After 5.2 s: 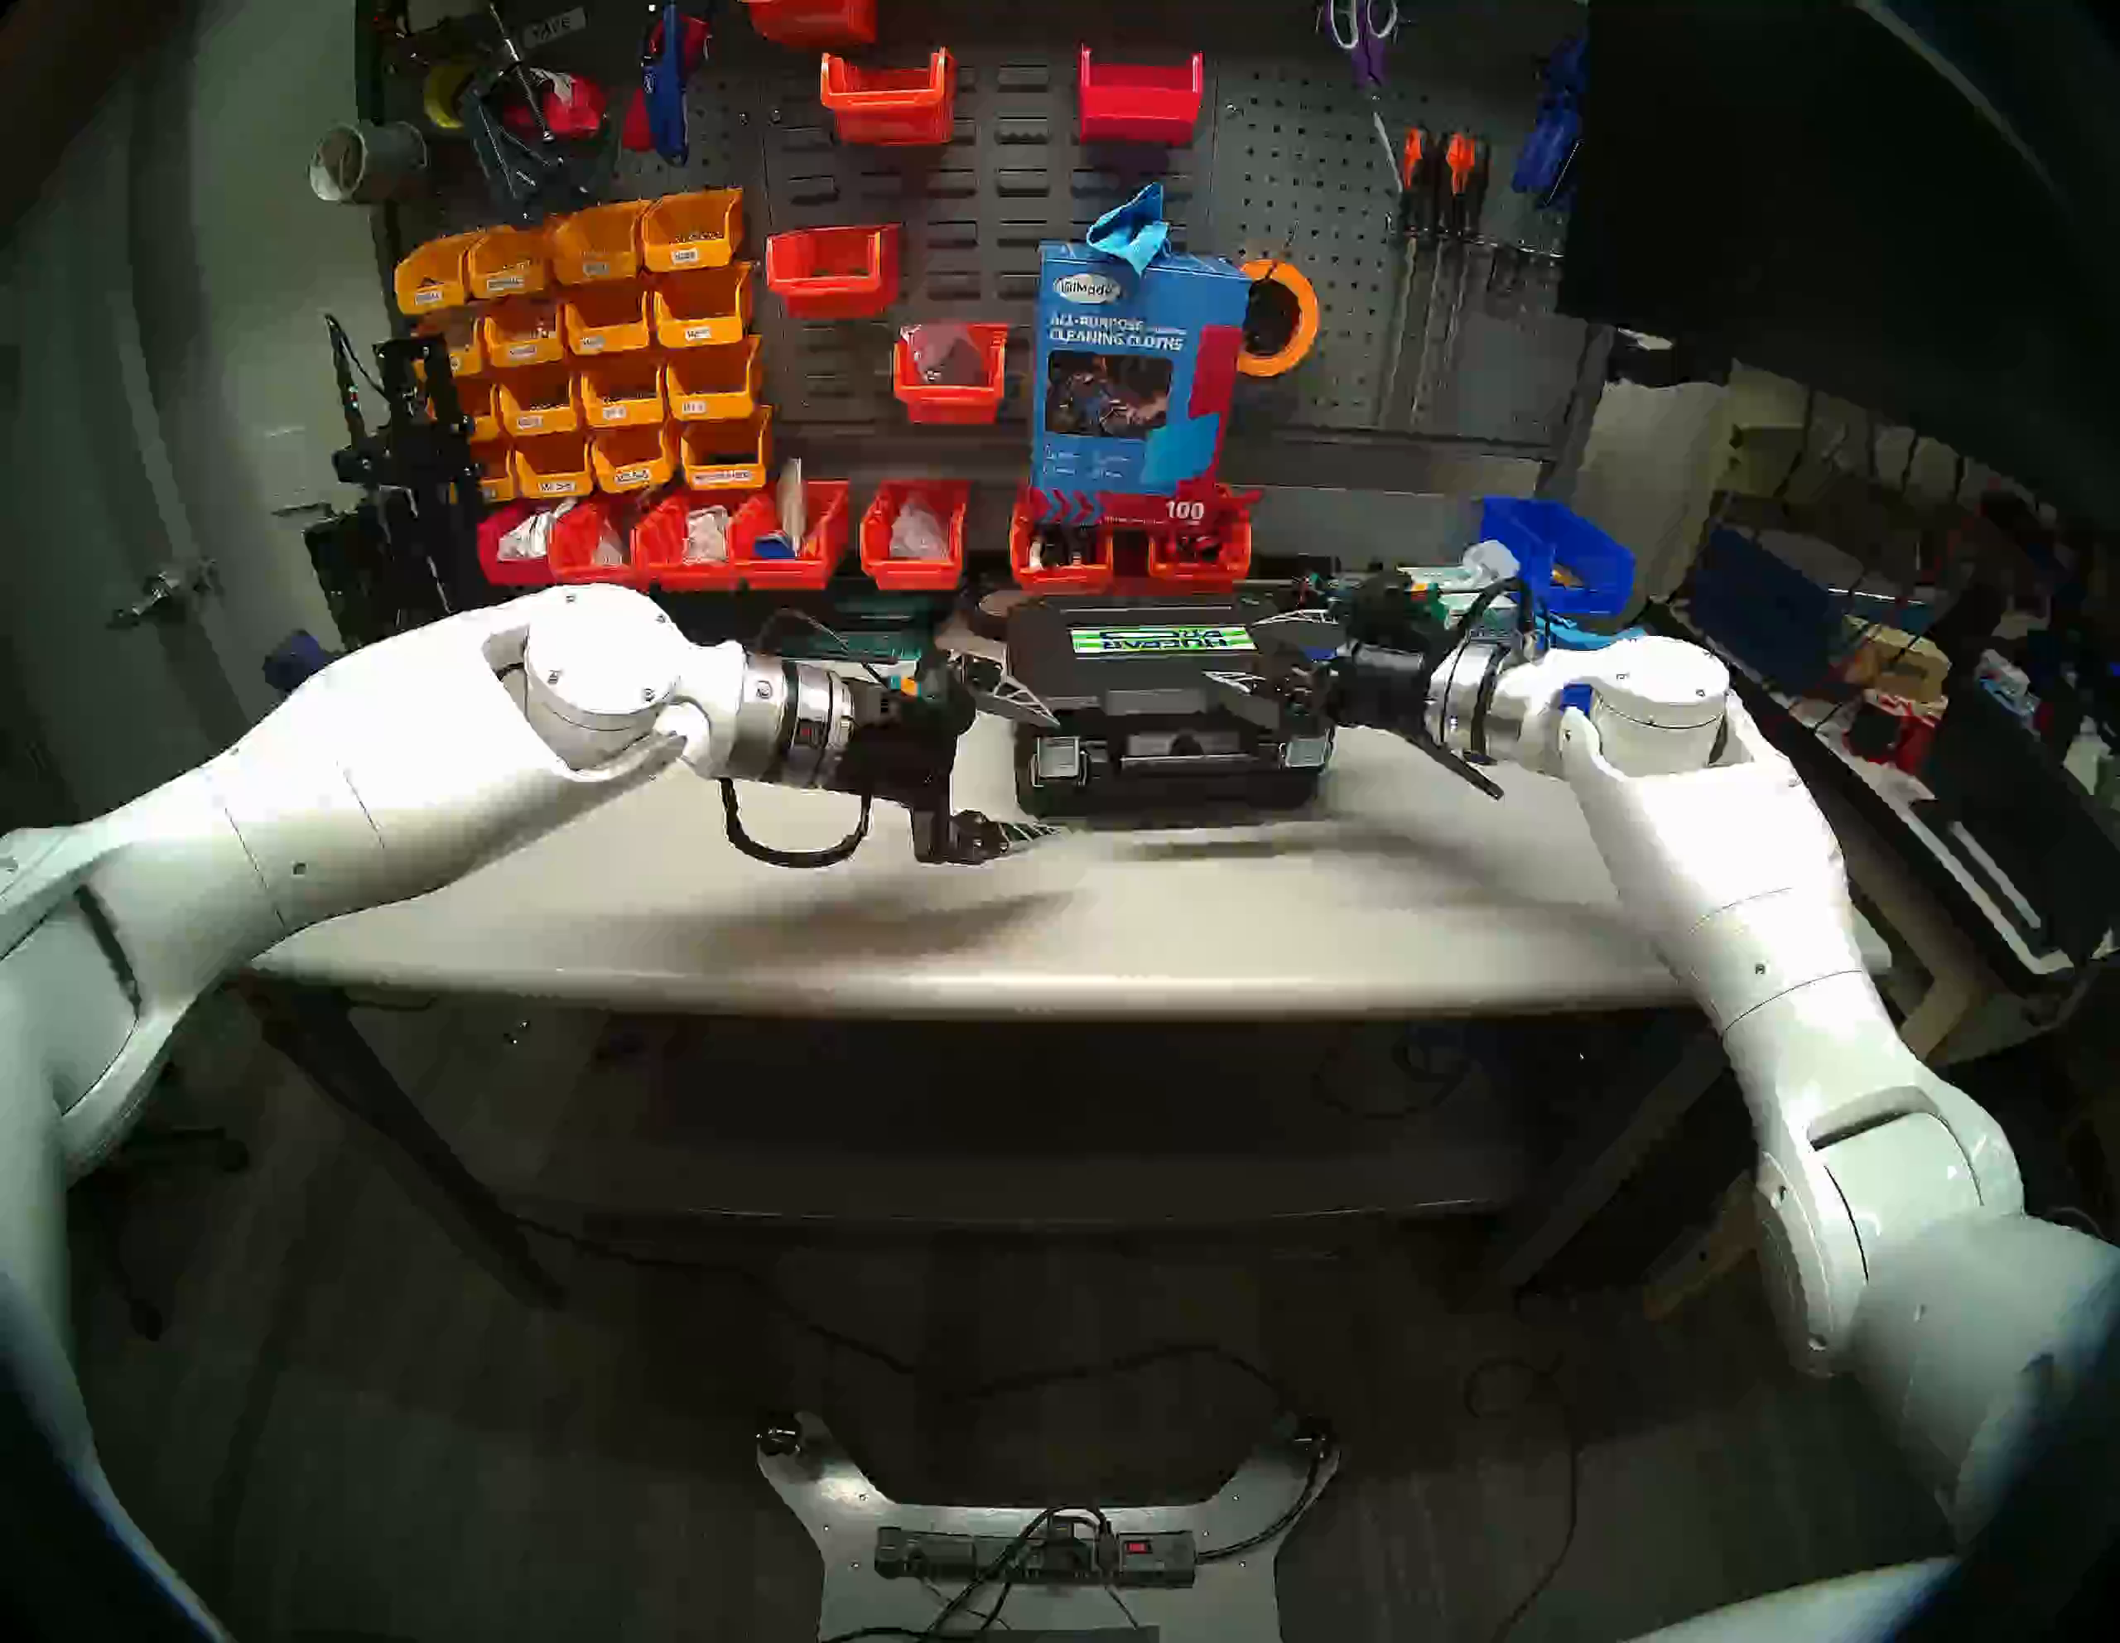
robot's left gripper: (1011, 707)/(1014, 811) (1028, 706)/(1034, 811) (1030, 711)/(1033, 815) (1025, 731)/(1024, 837) (1025, 812)/(1023, 915) (1019, 596)/(1054, 684) (973, 519)/(1032, 569) (1012, 602)/(1069, 644) (1033, 602)/(1087, 651) stops
robot's right gripper: (1300, 635)/(1254, 683) (1300, 635)/(1255, 683) (1300, 635)/(1255, 683) (1301, 635)/(1255, 683) (1301, 635)/(1255, 683) (1301, 635)/(1255, 683) (1301, 635)/(1255, 683) (1301, 635)/(1255, 683) (1302, 634)/(1256, 682) (1332, 597)/(1282, 645) (1436, 483)/(1393, 543)

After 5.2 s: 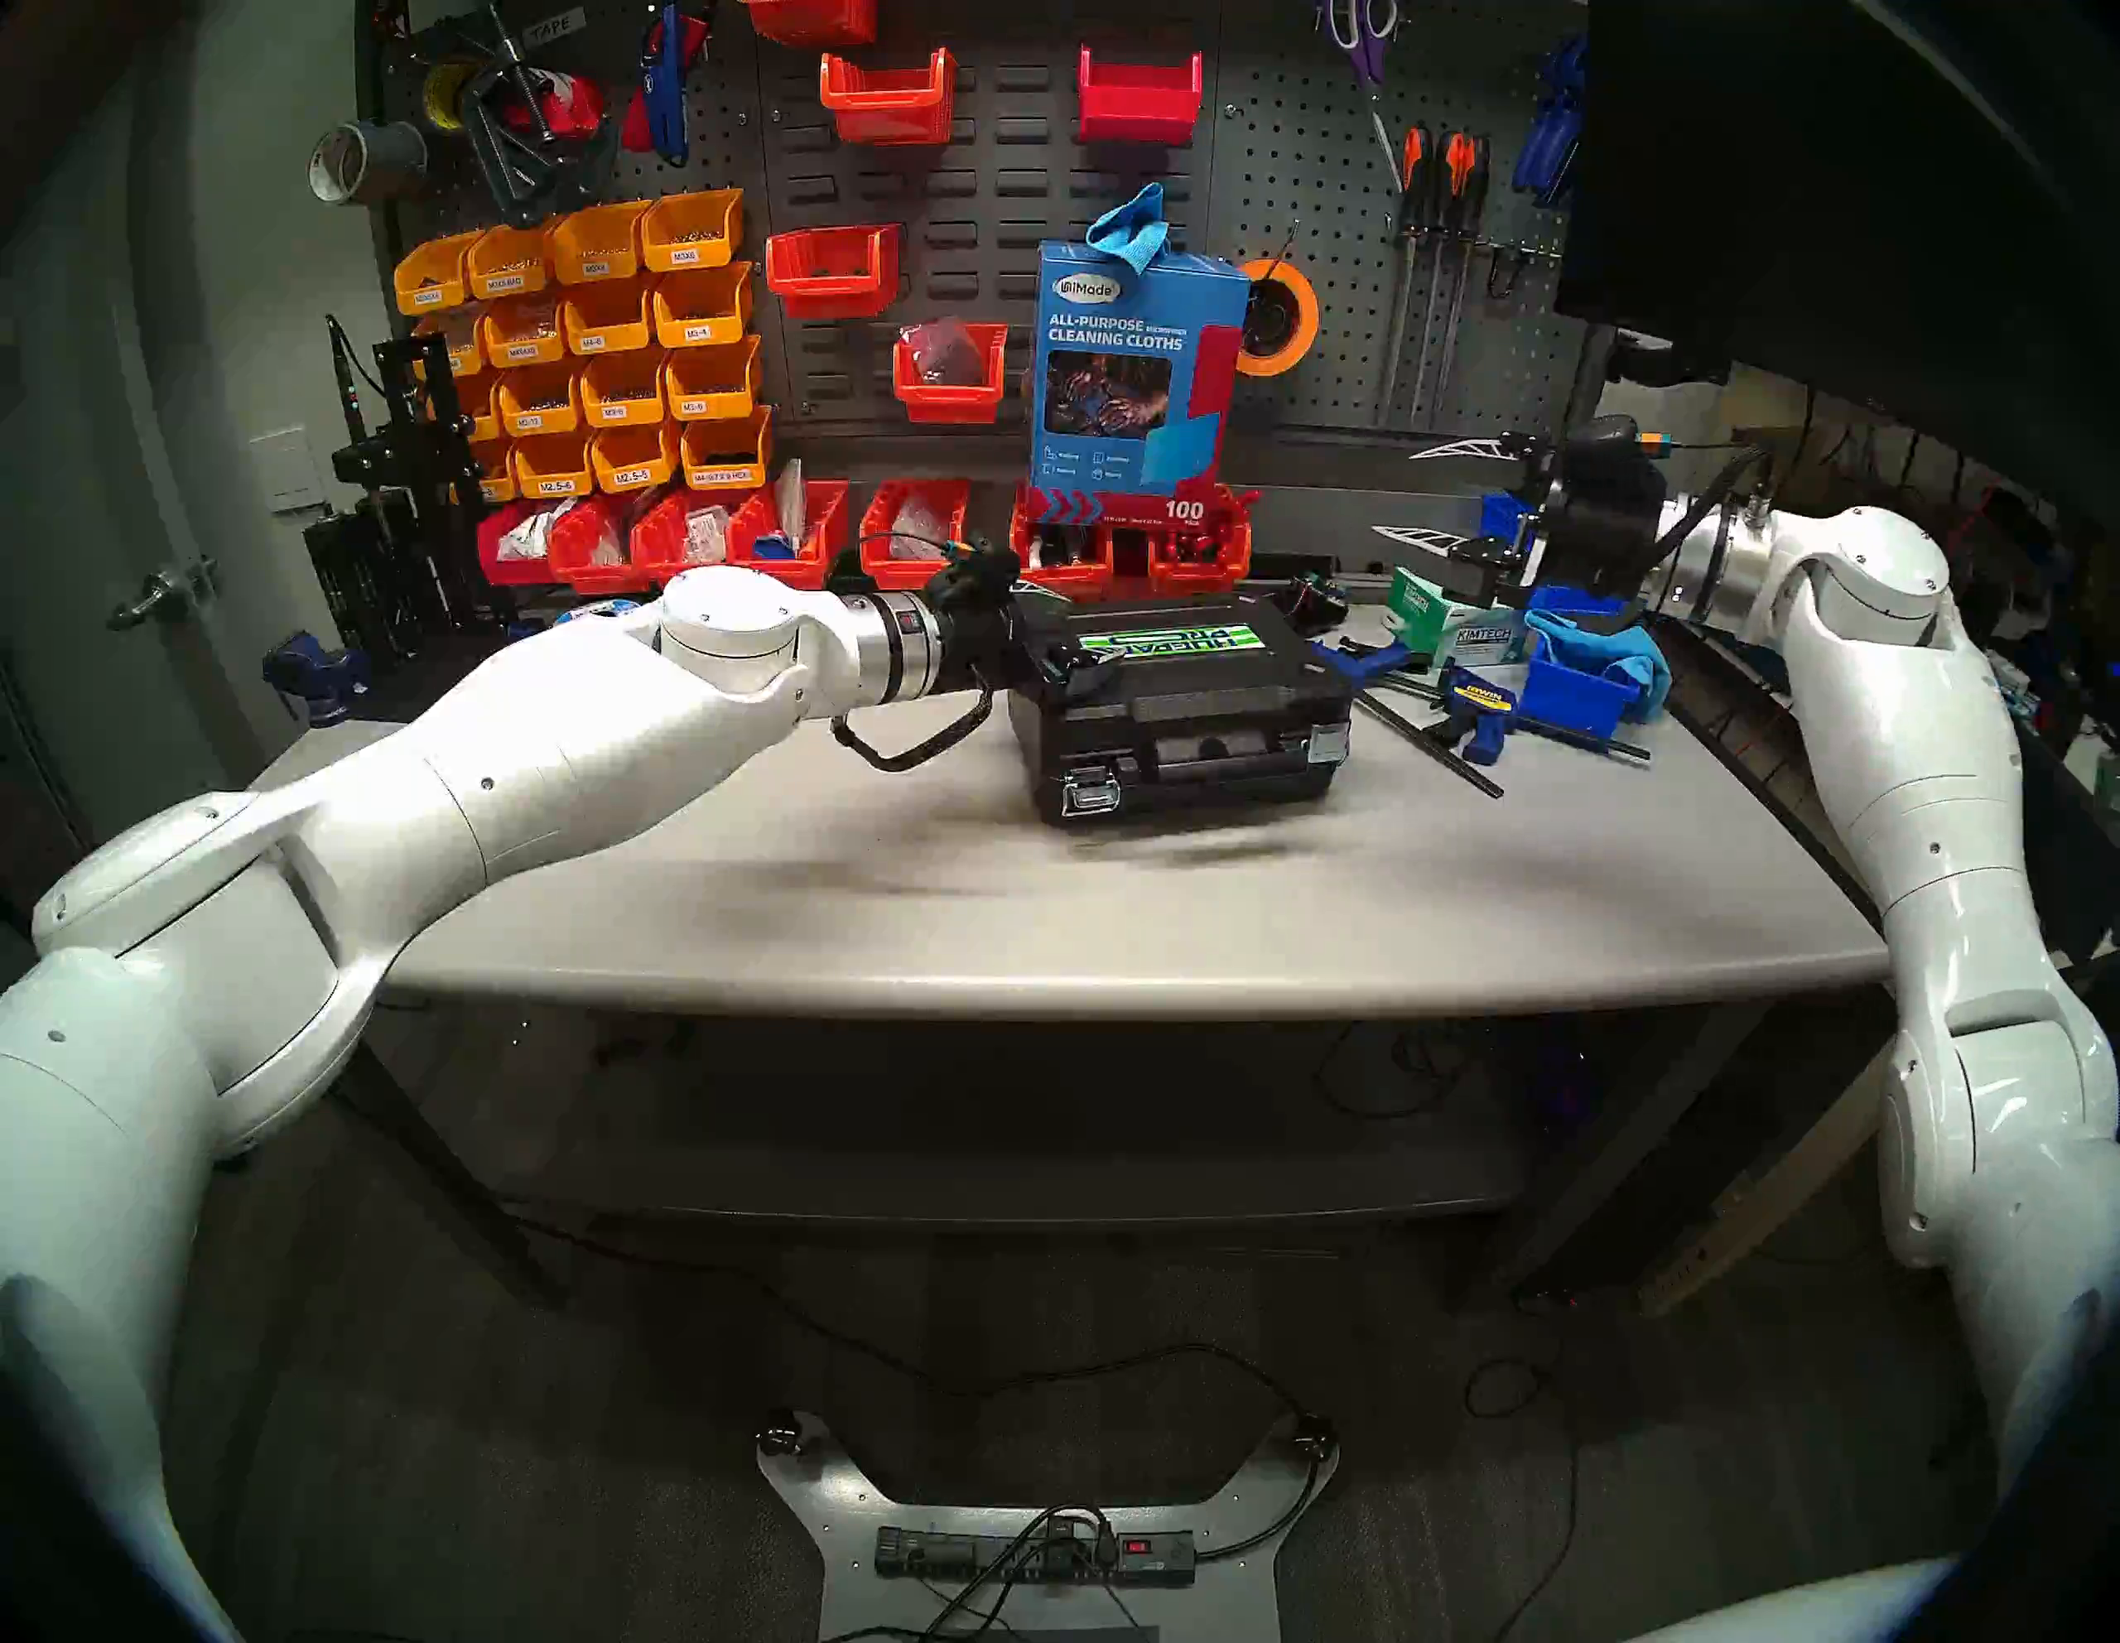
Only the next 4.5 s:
robot's right gripper: (1471, 473)/(1436, 541) (1460, 567)/(1458, 653) (1426, 650)/(1436, 741) (1416, 697)/(1434, 791) (1403, 707)/(1423, 800) (1375, 696)/(1394, 788) (1371, 691)/(1388, 782) (1375, 694)/(1392, 785) (1363, 710)/(1383, 802) (1369, 759)/(1401, 855)

